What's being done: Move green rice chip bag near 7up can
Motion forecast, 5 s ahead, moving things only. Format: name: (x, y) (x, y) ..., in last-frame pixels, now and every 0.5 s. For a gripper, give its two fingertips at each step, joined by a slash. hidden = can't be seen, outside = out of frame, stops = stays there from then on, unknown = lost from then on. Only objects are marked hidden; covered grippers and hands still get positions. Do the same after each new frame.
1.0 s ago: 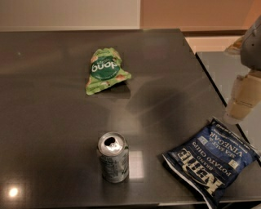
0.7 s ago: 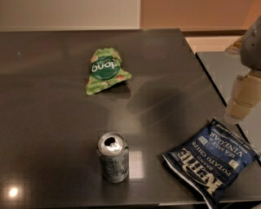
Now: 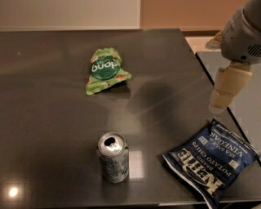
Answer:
robot gripper: (206, 47)/(215, 111) (183, 41)/(197, 99) (161, 36)/(182, 88) (143, 35)/(173, 82) (130, 38)/(167, 80) (119, 41)/(163, 78) (113, 44)/(163, 76) (107, 45)/(159, 73) (101, 45)/(155, 71) (91, 49)/(146, 65) (86, 51)/(139, 62)

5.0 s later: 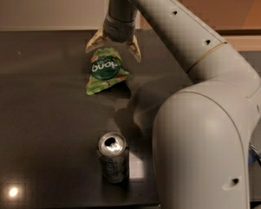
green rice chip bag: (107, 71) (107, 71) (107, 71) (107, 72) (106, 73) (107, 74) (106, 76) (110, 85) (116, 97) (122, 108) (124, 113)
robot gripper: (86, 51)/(139, 62) (86, 56)/(136, 64) (87, 62)/(136, 67) (92, 70)/(128, 71) (96, 75)/(124, 75) (99, 76)/(121, 74) (99, 77)/(120, 75) (102, 85)/(125, 81) (109, 96)/(130, 91) (115, 107)/(136, 100) (118, 112)/(138, 106)

